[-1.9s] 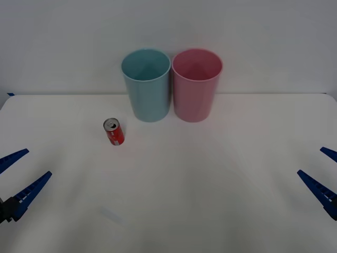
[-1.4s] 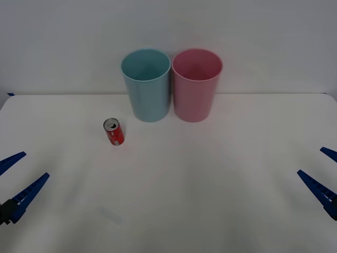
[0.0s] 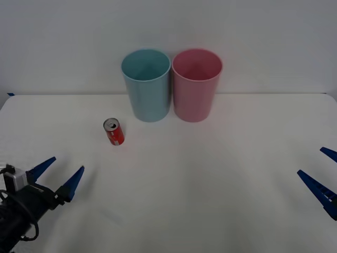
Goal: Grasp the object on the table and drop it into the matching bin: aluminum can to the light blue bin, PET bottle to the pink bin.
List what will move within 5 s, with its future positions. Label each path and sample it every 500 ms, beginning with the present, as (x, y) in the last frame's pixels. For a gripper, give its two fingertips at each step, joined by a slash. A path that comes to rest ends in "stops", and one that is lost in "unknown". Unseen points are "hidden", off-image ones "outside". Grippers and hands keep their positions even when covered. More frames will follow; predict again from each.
red aluminum can: (114, 132) (114, 132) (114, 132) (114, 132) (114, 132) (113, 131) (113, 131) (101, 130) (81, 117) (61, 95) (64, 63)
robot's left gripper: (80, 168)/(54, 160) (98, 156)/(72, 148) (110, 144)/(85, 138) (118, 137)/(94, 131) (126, 131)/(103, 126) (128, 129)/(106, 124) (119, 127)/(115, 126) (108, 125)/(106, 124) (88, 113)/(86, 113) (67, 89)/(65, 88) (70, 53)/(68, 53)

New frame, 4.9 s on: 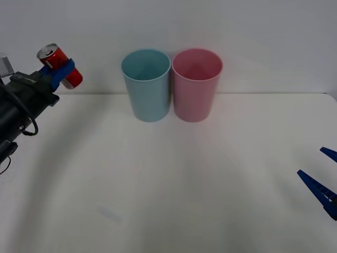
red aluminum can: (60, 66) (90, 40) (114, 32) (132, 28) (137, 28) hidden hidden hidden hidden hidden hidden
robot's left gripper: (68, 59)/(66, 58) (97, 32)/(95, 32) (125, 25)/(124, 25) (141, 23)/(139, 22) (149, 24)/(137, 22) (155, 26)/(129, 22) (140, 28)/(116, 25) (110, 43)/(87, 38) (71, 75)/(48, 64) (42, 111)/(20, 93) (19, 144)/outside

